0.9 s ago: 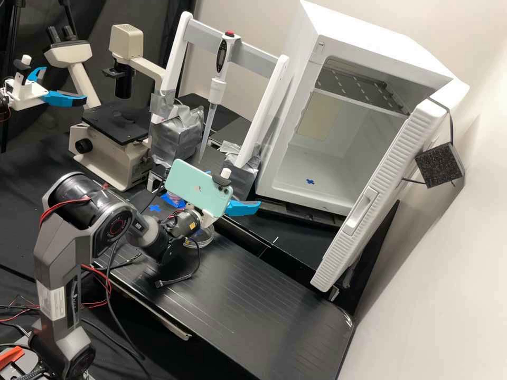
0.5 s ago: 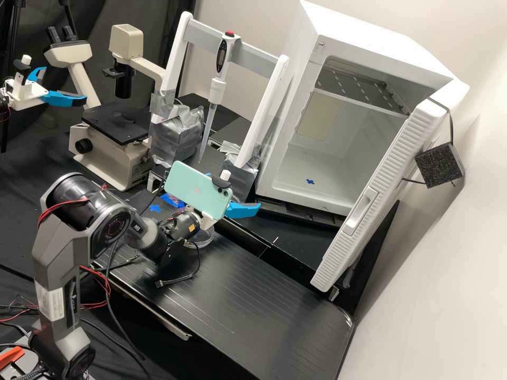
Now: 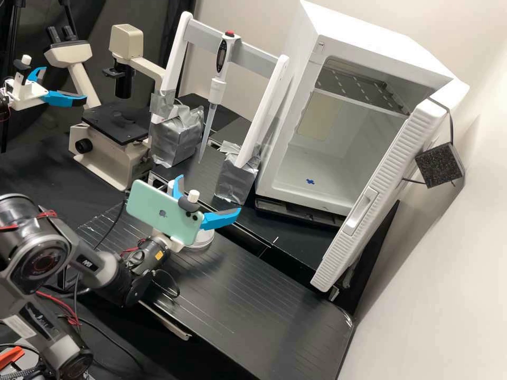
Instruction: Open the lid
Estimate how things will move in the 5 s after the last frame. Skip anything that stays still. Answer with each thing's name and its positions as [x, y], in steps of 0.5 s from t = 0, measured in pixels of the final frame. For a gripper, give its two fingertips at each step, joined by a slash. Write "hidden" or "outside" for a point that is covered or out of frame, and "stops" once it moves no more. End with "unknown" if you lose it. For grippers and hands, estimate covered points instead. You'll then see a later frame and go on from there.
clear petri dish lid: [194, 233] [194, 233] [194, 233] [194, 233] [194, 233] [195, 230] [192, 223] [217, 240] [238, 257] [244, 262] [243, 263]
robot's right gripper: [237, 210]/[196, 185] [231, 227]/[190, 202] [229, 233]/[188, 210] [221, 230]/[192, 215] [221, 230]/[192, 215] [222, 231]/[193, 215] [220, 227]/[190, 211] [241, 245]/[214, 222] [264, 271]/[240, 243] [272, 280]/[238, 242] [270, 277]/[236, 239]

